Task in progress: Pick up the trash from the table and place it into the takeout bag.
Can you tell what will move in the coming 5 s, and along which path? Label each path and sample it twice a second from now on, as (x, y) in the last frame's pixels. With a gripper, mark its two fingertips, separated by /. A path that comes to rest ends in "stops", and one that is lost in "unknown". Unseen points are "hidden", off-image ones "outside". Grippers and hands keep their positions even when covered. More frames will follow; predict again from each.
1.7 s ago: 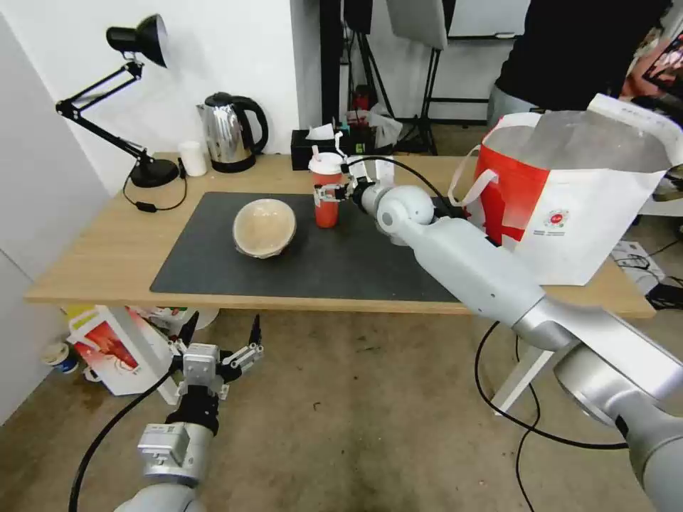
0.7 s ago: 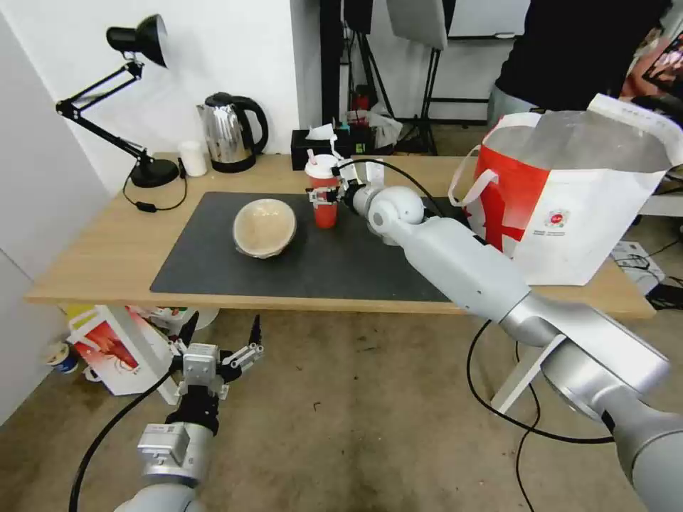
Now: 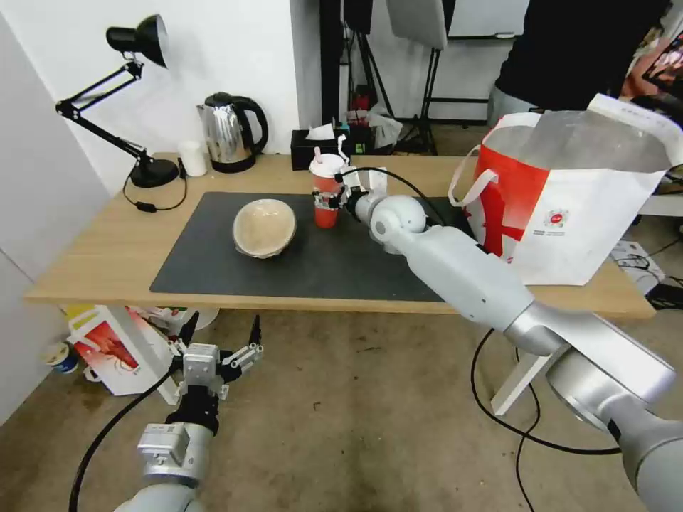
red drink cup with white lid and straw: (327, 191) (338, 165) (349, 138) (388, 132) (446, 122) (502, 101) (535, 79) (551, 86) (565, 111) hidden hidden
robot's right gripper: (337, 190)/(315, 194) (331, 191)/(322, 193) (333, 154)/(330, 154) (380, 135)/(377, 136) (450, 131)/(447, 132) (499, 103)/(495, 104) (533, 76)/(529, 76) (550, 87)/(546, 87) (568, 111)/(558, 112) (611, 111)/(564, 117) (625, 107)/(561, 117)

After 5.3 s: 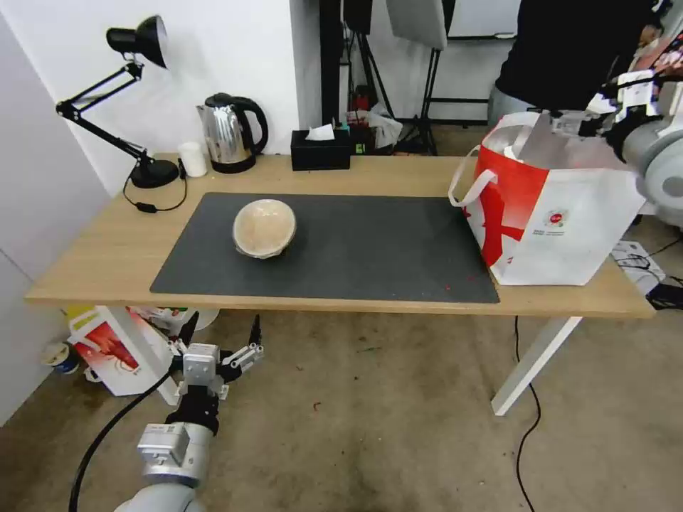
robot's right gripper: (613, 102)/(550, 110) (590, 51)/(520, 44) (589, 116)/(519, 104) (571, 159)/(497, 155) (559, 206)/(482, 205) (547, 259)/(475, 256) (530, 299)/(464, 295) (527, 311)/(463, 308) (521, 313)/(458, 311) (512, 318)/(450, 319) (506, 326)/(444, 329)

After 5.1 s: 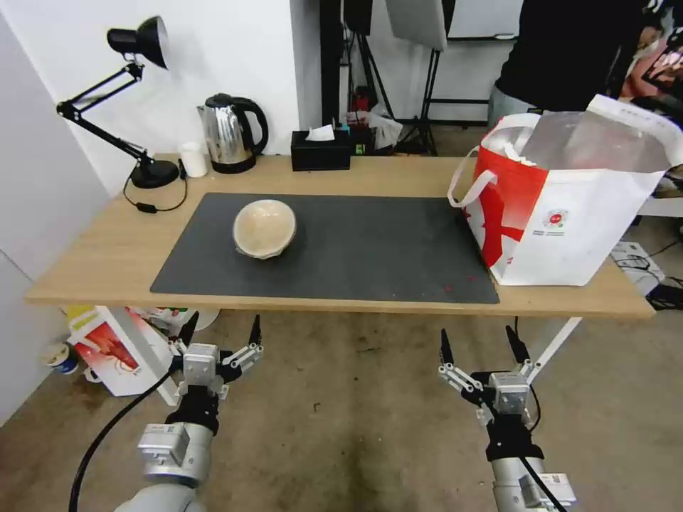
robot's left gripper: (200, 315)/(257, 318) (200, 315)/(257, 318) (200, 315)/(257, 318) (200, 315)/(257, 318) (200, 315)/(257, 318) (200, 315)/(257, 318) (188, 283)/(246, 273) (158, 250)/(203, 224) (176, 264)/(205, 231) (198, 280)/(220, 245) (204, 288)/(222, 251)

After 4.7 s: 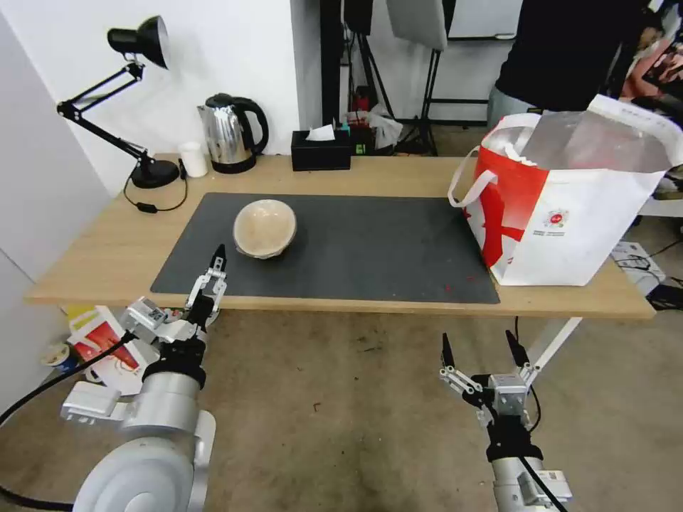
robot's left gripper: (204, 284)/(224, 248) (200, 287)/(218, 249) (193, 272)/(208, 233) (203, 259)/(215, 221) (217, 256)/(226, 218) (208, 256)/(223, 221) (208, 262)/(225, 227) (215, 265)/(234, 230) (225, 260)/(243, 226) (235, 255)/(253, 221) (245, 254)/(263, 222)

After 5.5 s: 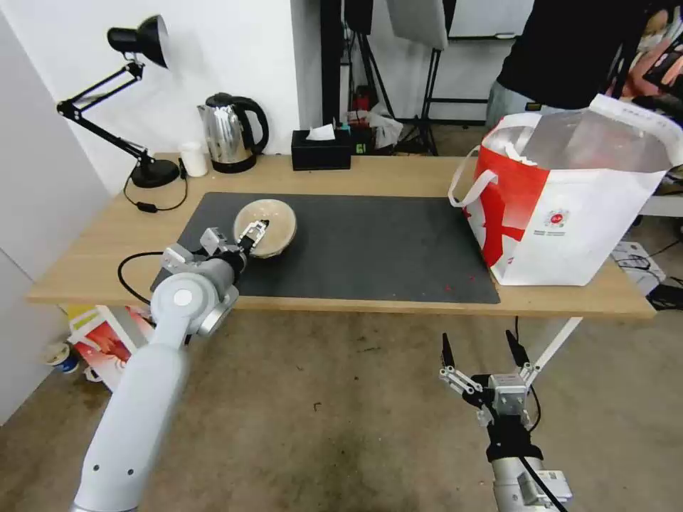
beige disposable bowl: (265, 228) (274, 224) (278, 223) (274, 197) (270, 151) (332, 108) (394, 65) (452, 31) (493, 39) (534, 47) (541, 78)
robot's left gripper: (251, 255)/(269, 223) (262, 247)/(273, 229) (260, 240)/(260, 240) (248, 230)/(248, 229) (244, 163)/(244, 163) (279, 79)/(279, 79) (364, 30)/(364, 30) (421, 44)/(422, 43) (455, 53)/(456, 53) (491, 56)/(491, 55) (507, 76)/(508, 76)

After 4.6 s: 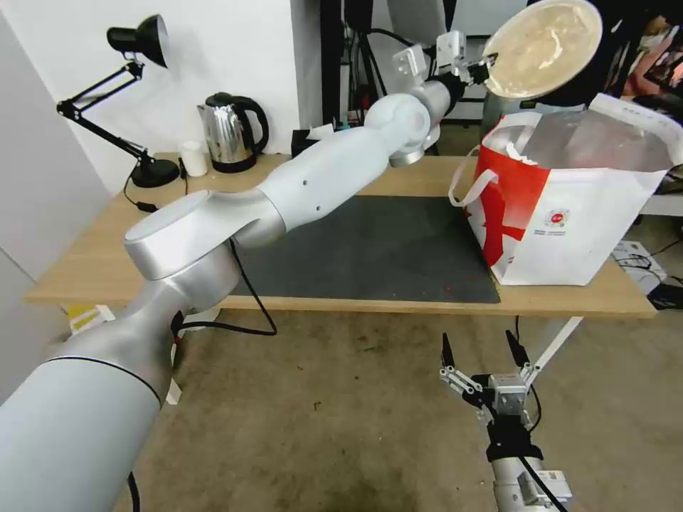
beige disposable bowl: (542, 49) (541, 85) (534, 114) (525, 127) (548, 166) hidden hidden hidden hidden hidden hidden
robot's left gripper: (495, 56)/(496, 56) (507, 82)/(508, 82) (490, 115)/(490, 115) (486, 125)/(486, 125) (486, 126)/(499, 126) (485, 107)/(525, 104) outside (248, 43)/(295, 45) (183, 118)/(235, 125) (176, 178)/(235, 188) (180, 229)/(241, 234)

